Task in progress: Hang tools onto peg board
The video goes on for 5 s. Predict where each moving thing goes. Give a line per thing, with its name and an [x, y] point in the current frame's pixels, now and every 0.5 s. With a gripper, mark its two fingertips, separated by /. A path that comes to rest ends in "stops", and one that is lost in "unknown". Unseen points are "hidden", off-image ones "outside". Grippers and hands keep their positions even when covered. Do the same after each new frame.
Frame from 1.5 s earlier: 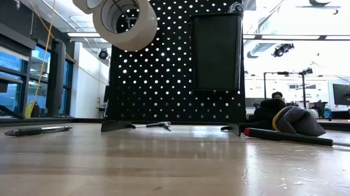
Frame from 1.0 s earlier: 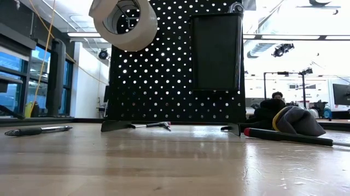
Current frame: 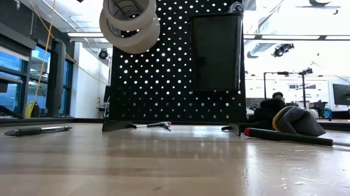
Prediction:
beige masking tape roll: [130, 8] [128, 11] [126, 14] [122, 15] stops
black screwdriver with red cap: [295, 137] [295, 137] [295, 137] [295, 137] [295, 137] [295, 137] [295, 137] [298, 137] [342, 112] hidden [223, 7]
left gripper: outside outside [137, 4]/[145, 3] outside outside outside outside outside outside outside [27, 9]/[54, 10]
right gripper: outside outside outside outside outside outside [287, 133]/[300, 130] [282, 140]/[290, 137] outside outside outside

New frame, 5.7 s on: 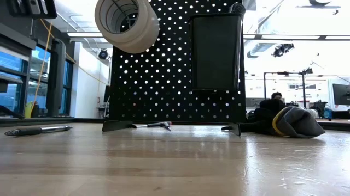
beige masking tape roll: [122, 15] [122, 15] [122, 15] [122, 15] [122, 15] [122, 15] [122, 15] [122, 15] [122, 15] [122, 15] [140, 14]
black pegboard with bin: [178, 62] [178, 62] [178, 62] [178, 62] [178, 62] [178, 62] [178, 62] [178, 62] [178, 62] [178, 62] [187, 62]
left gripper: [22, 16]/[49, 17] [21, 24]/[49, 24] [24, 29]/[52, 28] [26, 31]/[53, 29] [27, 32]/[55, 30] [29, 33]/[56, 32] [30, 35]/[57, 33] [35, 45]/[63, 43] [40, 56]/[69, 52] [46, 66]/[74, 62] [89, 84]/[118, 76]

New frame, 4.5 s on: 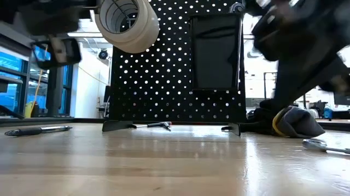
beige masking tape roll: [122, 15] [140, 14] [157, 13] stops
silver wrench: [327, 147] [327, 147] [327, 147] [327, 147] [321, 147] [315, 147] [315, 147] [316, 147] [313, 148] stops
black pegboard with bin: [178, 62] [187, 62] [196, 62] stops
left gripper: [46, 66]/[74, 62] [89, 84]/[118, 76] [132, 102]/[161, 90] [78, 97]/[110, 86] [41, 87]/[69, 79] [4, 77]/[28, 72] [19, 73]/[56, 62] [23, 74]/[60, 62] [25, 74]/[62, 61] [22, 70]/[62, 58] [30, 67]/[69, 58]
right gripper: [269, 112]/[277, 110] outside outside [343, 138]/[349, 137] [269, 123]/[276, 122] [195, 108]/[202, 107] [297, 120]/[305, 119] [288, 137]/[295, 136] [279, 140]/[287, 139] [264, 128]/[271, 127] [287, 120]/[295, 119]

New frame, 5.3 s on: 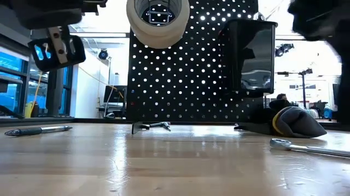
silver wrench: [311, 149] [304, 156] [304, 157] [304, 157] [304, 157] [304, 157] [304, 156] [304, 156] [306, 155] [311, 158] [312, 158]
left gripper: [46, 69]/[80, 62] [19, 68]/[57, 59] [94, 100]/[120, 91] [222, 126]/[234, 121] [276, 146]/[283, 142] [271, 164]/[278, 158] [278, 143]/[284, 138] [279, 141]/[285, 136] [274, 151]/[282, 148] [287, 153]/[295, 150] [289, 153]/[296, 150]
right gripper: [340, 125]/[348, 124] [268, 147]/[277, 147] outside outside outside outside outside outside outside outside outside

